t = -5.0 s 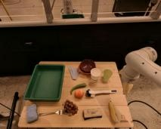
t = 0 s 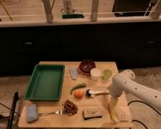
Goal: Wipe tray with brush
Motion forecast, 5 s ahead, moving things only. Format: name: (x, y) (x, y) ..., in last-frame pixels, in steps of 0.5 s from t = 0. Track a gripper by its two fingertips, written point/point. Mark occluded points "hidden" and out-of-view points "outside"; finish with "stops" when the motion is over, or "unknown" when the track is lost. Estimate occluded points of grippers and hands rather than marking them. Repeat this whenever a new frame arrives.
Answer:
white dish brush with black bristles: (100, 93) (100, 93) (100, 93) (98, 91) (97, 90) (95, 88) (94, 87) (92, 85) (91, 84) (89, 82) (88, 81)
robot's right gripper: (112, 107)/(107, 90) (111, 105)/(106, 89) (105, 101)/(101, 89) (102, 96)/(102, 94) (103, 95)/(102, 94) (104, 93)/(104, 92) (105, 89)/(104, 88) (102, 87)/(102, 86) (99, 85)/(98, 84) (94, 83)/(94, 82) (89, 81)/(88, 80)

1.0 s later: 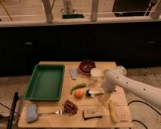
white dish brush with black bristles: (100, 93) (98, 91) (97, 90) (95, 88) (94, 87) (92, 85) (91, 84) (89, 82) (88, 81) (85, 81) (81, 81)
robot's right gripper: (105, 101)/(101, 89) (102, 96)/(102, 94) (103, 95)/(102, 94) (104, 93)/(104, 92) (105, 89)/(104, 88) (102, 87)/(102, 86) (99, 85)/(98, 84) (94, 83)/(94, 82) (89, 81)/(88, 80) (84, 79)/(83, 78) (77, 79)/(76, 78)

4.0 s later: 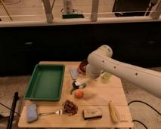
white dish brush with black bristles: (88, 81) (85, 81) (81, 81) (78, 81) (75, 82) (72, 82) (68, 82) (65, 82) (62, 83) (59, 83) (55, 83)
robot's right gripper: (89, 81)/(88, 80) (84, 79)/(83, 78) (77, 79)/(76, 78) (70, 79)/(69, 78) (66, 79)/(65, 79) (63, 79)/(62, 78) (62, 79)/(61, 78) (60, 80)/(60, 79) (60, 81)/(59, 81) (59, 83)/(58, 82) (58, 84)/(57, 83)

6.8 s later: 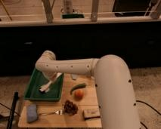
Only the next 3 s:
white dish brush with black bristles: (50, 83) (48, 82) (47, 82) (45, 82) (44, 83) (51, 86) (55, 81)
green plastic tray: (46, 83) (46, 83) (46, 83) (46, 83) (46, 83) (47, 83) (52, 83)
robot's right gripper: (52, 83)/(52, 83) (48, 81)/(47, 80) (47, 81)/(47, 80) (49, 81)/(49, 80) (46, 83)/(45, 83) (54, 86)/(53, 86) (58, 81)/(57, 81)

